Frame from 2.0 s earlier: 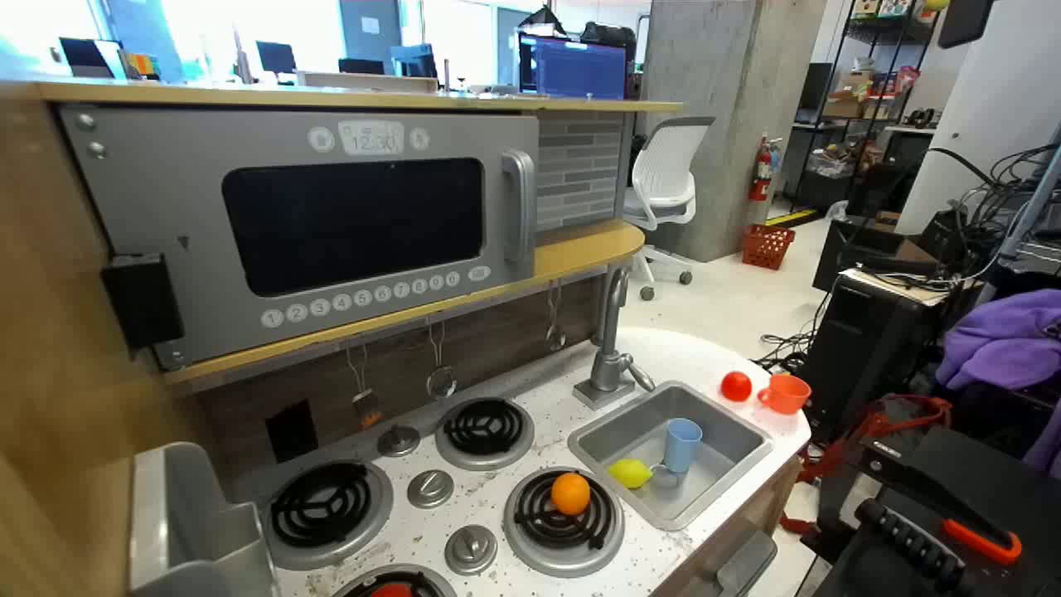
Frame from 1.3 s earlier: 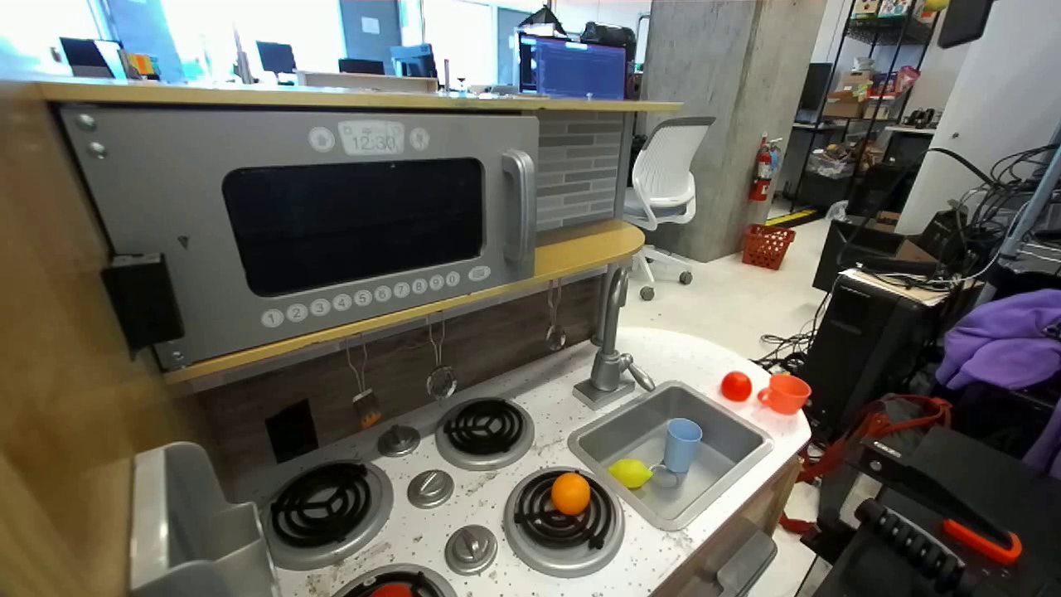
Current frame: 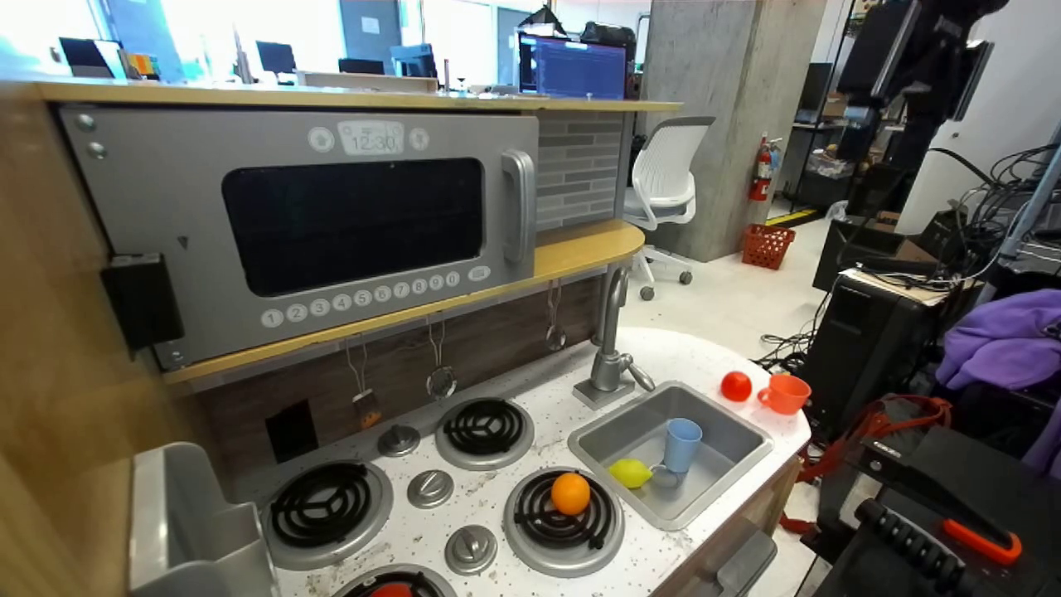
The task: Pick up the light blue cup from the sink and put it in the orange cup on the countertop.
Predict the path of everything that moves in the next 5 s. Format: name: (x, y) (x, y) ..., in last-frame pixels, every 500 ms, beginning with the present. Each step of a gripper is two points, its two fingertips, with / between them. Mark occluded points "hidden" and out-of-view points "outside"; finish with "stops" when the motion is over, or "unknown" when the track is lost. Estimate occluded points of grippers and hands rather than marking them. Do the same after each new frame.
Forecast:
gripper: (903, 166)/(852, 159) (854, 234)/(815, 250) (799, 264)/(763, 284) (756, 293)/(722, 315) (749, 316)/(715, 338) (750, 361)/(713, 384) (740, 382)/(700, 405) (727, 389)/(689, 412) (725, 391)/(690, 418) (718, 393)/(685, 423) (713, 409)/(697, 427)

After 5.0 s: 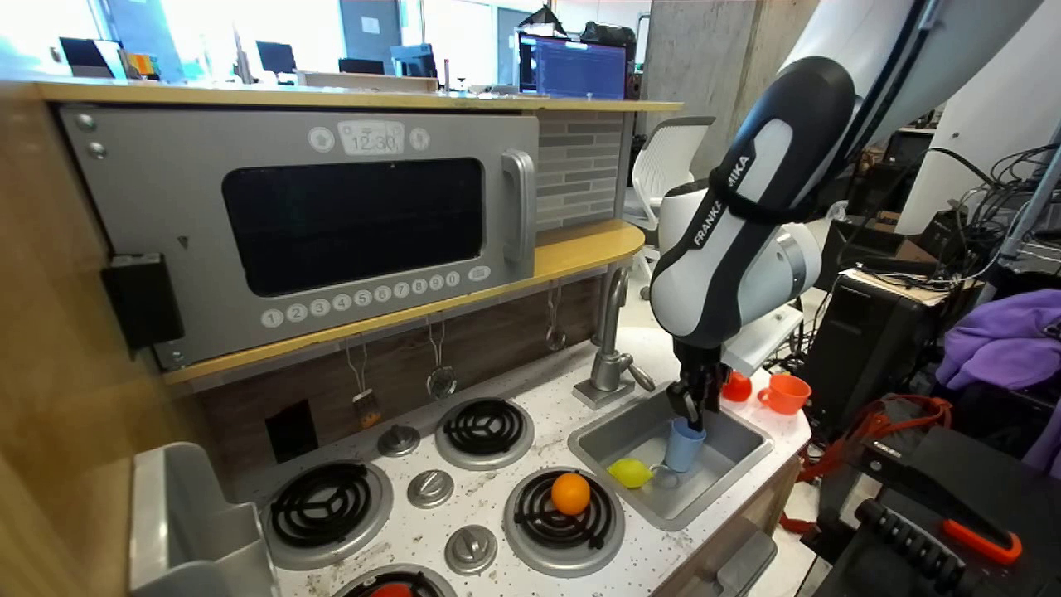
light blue cup: (683, 444) (684, 445) (686, 440) (699, 413) (728, 365) (756, 321) (787, 322) (794, 340) (795, 355) (794, 364) (792, 370)
gripper: (713, 409)/(697, 427) (706, 427)/(700, 434) (696, 426)/(695, 427) (715, 399)/(714, 400) (744, 349)/(742, 350) (778, 308)/(776, 308) (811, 310)/(809, 310) (814, 331)/(813, 331) (816, 347)/(815, 347) (814, 357)/(812, 357) (806, 360)/(804, 360)

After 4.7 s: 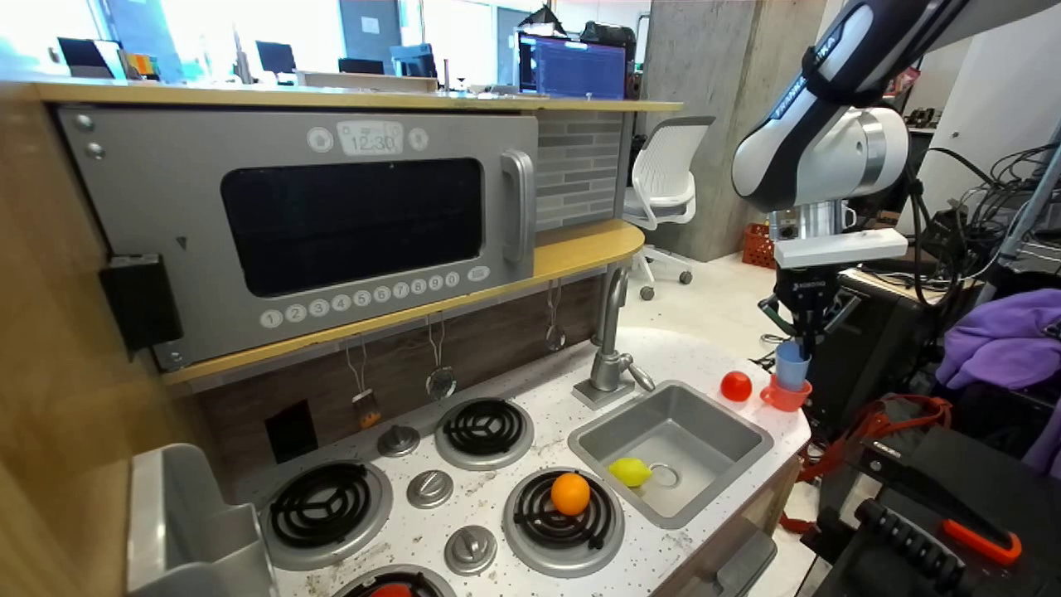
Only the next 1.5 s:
gripper: (811, 358)/(809, 358) (808, 364)/(806, 364) (834, 368)/(797, 372) (843, 328)/(786, 339)

